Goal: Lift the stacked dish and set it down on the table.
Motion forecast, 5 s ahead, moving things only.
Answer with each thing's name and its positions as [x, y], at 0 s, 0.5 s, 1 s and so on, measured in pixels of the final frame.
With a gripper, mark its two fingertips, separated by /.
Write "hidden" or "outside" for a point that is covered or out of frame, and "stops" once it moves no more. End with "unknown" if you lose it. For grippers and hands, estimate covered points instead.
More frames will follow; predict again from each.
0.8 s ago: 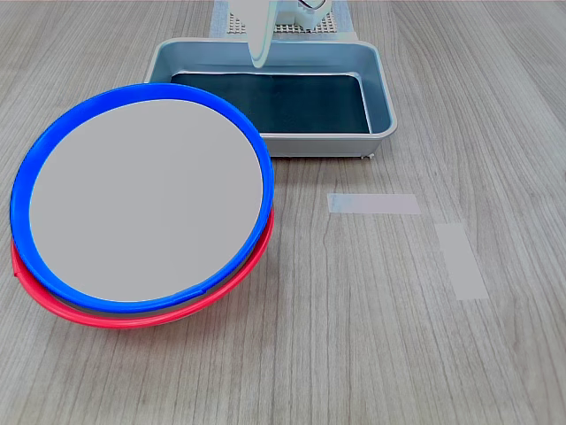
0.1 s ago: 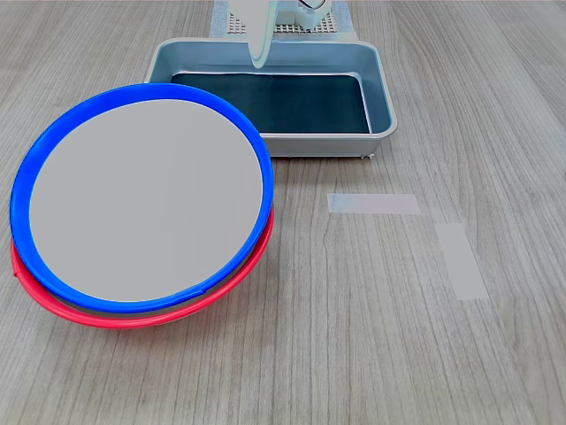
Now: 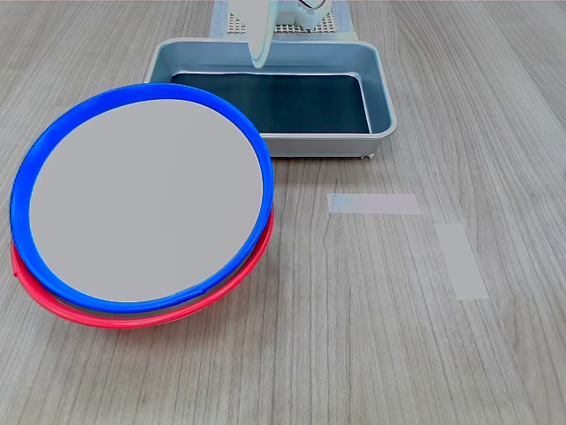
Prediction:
blue-rimmed white dish: [142, 198] [142, 198] [142, 198] [142, 198] [142, 198] [142, 198] [239, 207] [336, 215] [433, 224] [425, 224] [416, 225]
white robot gripper: [256, 60]/[258, 66] [256, 60]/[258, 66] [255, 56]/[257, 63] [242, 48]/[246, 54] [196, 89]/[206, 87] [150, 129]/[165, 120] [228, 134]/[232, 125] [305, 139]/[299, 130] [382, 144]/[366, 135] [353, 96]/[343, 94] [323, 49]/[320, 53]

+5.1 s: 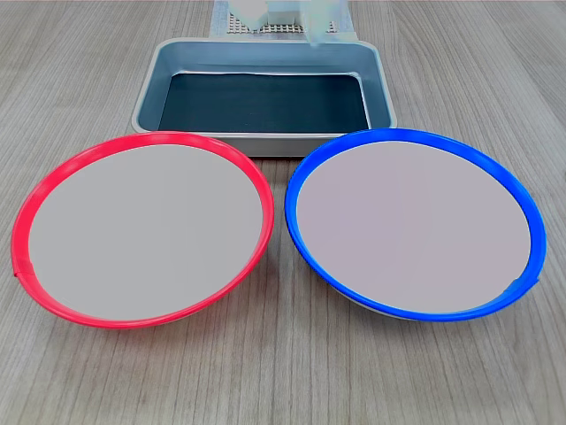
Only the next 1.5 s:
white robot gripper: [317, 39]/[315, 45] [257, 33]/[259, 40] [255, 58]/[257, 65] [256, 60]/[257, 67]

